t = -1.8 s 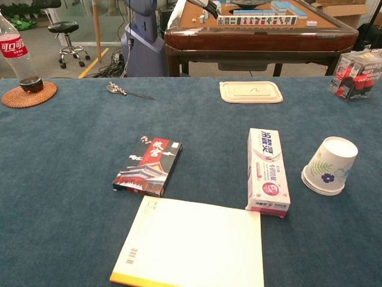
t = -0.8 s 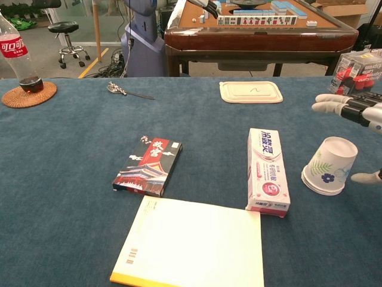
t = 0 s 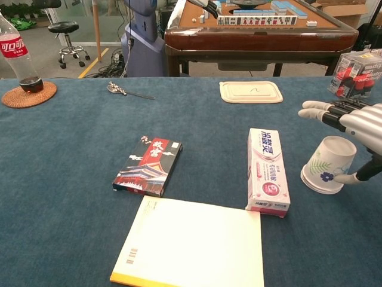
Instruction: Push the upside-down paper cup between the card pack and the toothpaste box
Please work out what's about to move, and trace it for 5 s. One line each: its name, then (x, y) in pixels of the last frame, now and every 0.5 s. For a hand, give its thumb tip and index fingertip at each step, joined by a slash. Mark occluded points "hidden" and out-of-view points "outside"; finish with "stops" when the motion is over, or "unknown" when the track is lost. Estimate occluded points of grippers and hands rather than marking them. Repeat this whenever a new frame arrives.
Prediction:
white floral paper cup: (328, 164) (324, 154) (317, 143) (314, 138) (308, 132) (301, 126) (290, 119) (284, 116) (281, 115) stops
five-fingered robot hand: (335, 179)/(300, 113) (331, 169)/(300, 107) (325, 154)/(297, 95) (323, 149)/(295, 93) (318, 144)/(291, 90) (308, 138)/(284, 86) (295, 130)/(273, 79) (285, 125)/(264, 75) (274, 125)/(254, 77) (275, 119)/(255, 67) (307, 105)/(286, 59)

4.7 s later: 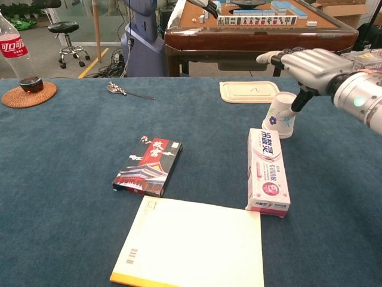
white floral paper cup: (281, 115) (281, 115) (281, 115) (281, 115) (281, 115) (278, 115) (268, 114) (261, 113) (260, 113) (250, 112) (245, 112)
five-fingered robot hand: (279, 115)/(258, 60) (325, 99)/(304, 59) (355, 94)/(333, 83) (336, 118)/(318, 112) (322, 126)/(306, 119) (310, 131)/(294, 125) (298, 129)/(283, 124) (292, 125)/(276, 121) (291, 120)/(275, 117) (280, 121)/(265, 119) (275, 120)/(260, 118)

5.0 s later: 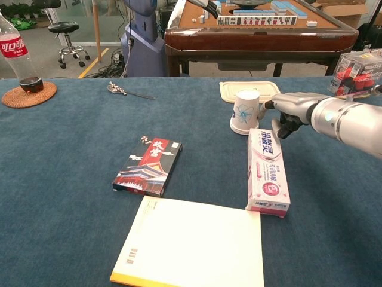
white floral paper cup: (245, 112) (237, 111) (230, 109) (222, 108) (217, 110) stops
five-fingered robot hand: (275, 120)/(260, 118) (265, 121)/(250, 119) (254, 120)/(239, 118) (242, 120)/(228, 118) (234, 122)/(219, 121) (242, 101)/(227, 106) (246, 75)/(224, 80) (248, 78)/(235, 71) (255, 92)/(243, 56) (252, 80)/(238, 70) (250, 77)/(234, 84)

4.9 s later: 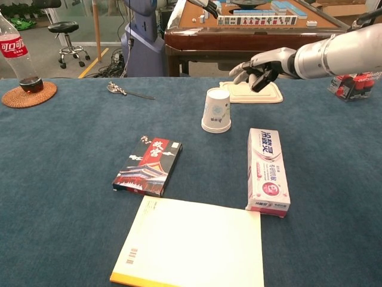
white floral paper cup: (217, 111) (217, 111) (217, 111) (217, 111) (216, 112) (215, 113) (214, 115) (214, 115) (212, 120) (210, 125) (209, 134)
five-fingered robot hand: (252, 76)/(235, 83) (244, 82)/(228, 90) (240, 85)/(225, 94) (241, 88)/(226, 100) (241, 89)/(227, 102) (241, 90)/(226, 103) (241, 90)/(226, 105) (230, 90)/(217, 105) (230, 95)/(216, 111) (229, 100)/(214, 118) (227, 107)/(211, 126)

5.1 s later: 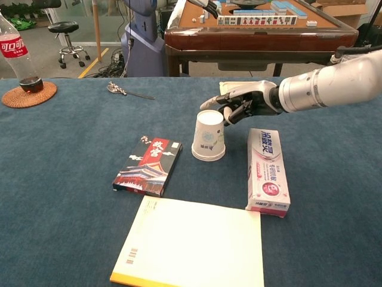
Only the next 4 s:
white floral paper cup: (209, 136) (206, 146) (208, 152) (208, 156) stops
five-fingered robot hand: (227, 108)/(211, 129) (222, 115)/(204, 138) (224, 117)/(204, 141) (222, 120)/(202, 144) (228, 102)/(204, 130) (280, 97)/(252, 81) (381, 84)/(357, 47) outside outside

